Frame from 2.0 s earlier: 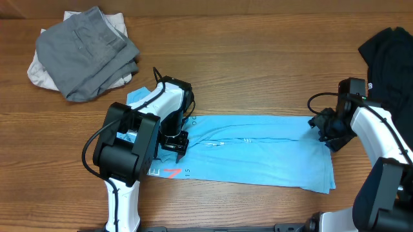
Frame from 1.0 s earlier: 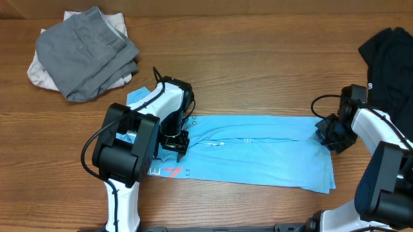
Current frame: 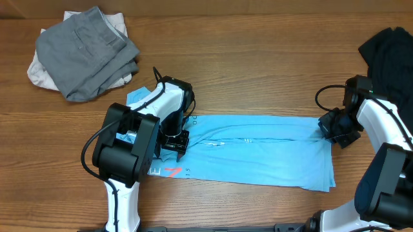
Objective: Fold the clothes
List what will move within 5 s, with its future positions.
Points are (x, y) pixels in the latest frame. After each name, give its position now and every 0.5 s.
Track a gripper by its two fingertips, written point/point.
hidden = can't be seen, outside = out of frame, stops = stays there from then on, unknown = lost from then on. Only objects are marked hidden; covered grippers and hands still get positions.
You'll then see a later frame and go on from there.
light blue T-shirt: (228, 148) (228, 148) (228, 148) (225, 150) (221, 151) (219, 152) (219, 152) (219, 152) (212, 152) (200, 151) (189, 150)
robot's left gripper: (159, 157)/(177, 160) (159, 157)/(177, 160) (161, 158)/(175, 160) (159, 149)/(175, 152) (151, 149)/(168, 151) (144, 148)/(160, 148) (172, 141)/(173, 141) (175, 143)/(175, 143) (161, 147)/(161, 147) (138, 148)/(138, 148) (126, 150)/(126, 150)
robot's right gripper: (325, 137)/(327, 139) (328, 136)/(329, 138) (329, 140)/(329, 140) (340, 146)/(340, 146) (343, 160)/(343, 161) (343, 157)/(352, 174) (329, 146)/(334, 153) (313, 156)/(313, 156) (308, 158)/(308, 158) (305, 150)/(306, 151) (304, 144)/(305, 145)

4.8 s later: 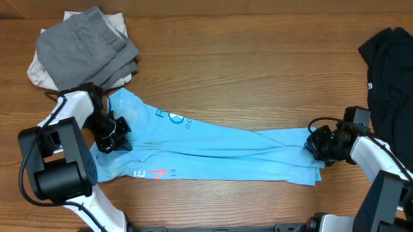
light blue T-shirt: (193, 150) (182, 151) (178, 151) (178, 151) (178, 151) (178, 151) (178, 151) (195, 150) (193, 150) (191, 150) (189, 150)
robot's left gripper: (130, 149)/(130, 149) (118, 153)/(119, 153) (93, 147)/(100, 139) (110, 144)/(134, 123) (133, 142)/(159, 127) stops
robot's right gripper: (306, 144)/(307, 146) (311, 135)/(312, 135) (322, 112)/(342, 135) (322, 126)/(339, 151) (301, 146)/(316, 169) (286, 144)/(298, 161) (290, 158)/(291, 158) (318, 147)/(319, 147) (305, 144)/(305, 144) (274, 153)/(274, 153) (251, 159)/(282, 166)

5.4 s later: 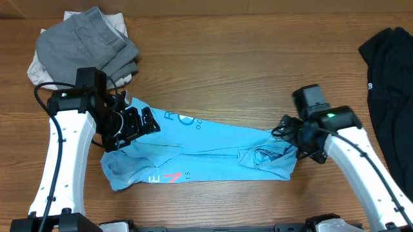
robot's right gripper: (281, 136)/(310, 152) (271, 139)/(293, 151) (263, 140)/(281, 152) (266, 140)/(276, 147) (271, 140)/(271, 140) (258, 134)/(258, 134) (237, 132)/(252, 140) (268, 127)/(292, 137) (269, 147)/(285, 153) (267, 154)/(280, 157) (272, 154)/(277, 156)

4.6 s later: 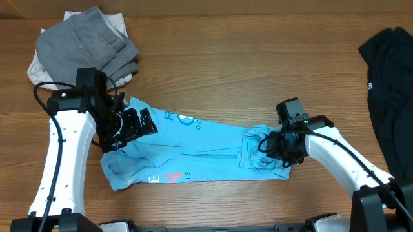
robot's right gripper: (268, 154)/(280, 157) (272, 155)/(277, 156) (268, 156)/(274, 158) (272, 157)/(273, 158) (258, 148)/(258, 148) (239, 154)/(247, 155) (244, 136)/(265, 140) (252, 136)/(271, 141) (254, 137)/(270, 142) (258, 141)/(269, 143) (259, 140)/(268, 143)

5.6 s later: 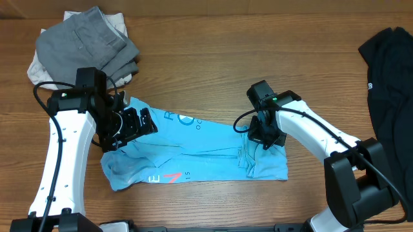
robot's right gripper: (263, 142)/(263, 142) (260, 143)/(260, 143) (247, 143)/(249, 144) (240, 145)/(249, 147) (221, 143)/(238, 144) (270, 137)/(271, 138) (250, 154)/(250, 154) (252, 160)/(253, 160) (261, 153)/(261, 153) (259, 176)/(259, 176) (256, 150)/(260, 152)

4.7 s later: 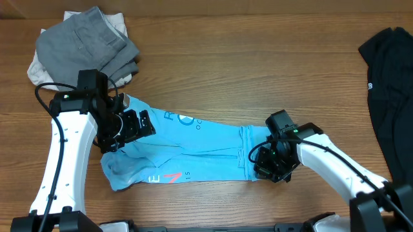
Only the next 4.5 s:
light blue T-shirt: (187, 150) (187, 150) (187, 150) (187, 150) (187, 150) (187, 150) (187, 150) (188, 150) (192, 148) (207, 147)
robot's right gripper: (257, 176)/(257, 176) (259, 148)/(263, 149) (244, 141)/(247, 142) (259, 122)/(279, 134) (290, 125)/(309, 143) (278, 141)/(294, 157) (269, 150)/(279, 162) (269, 155)/(269, 155) (280, 152)/(280, 152) (296, 149)/(297, 149)

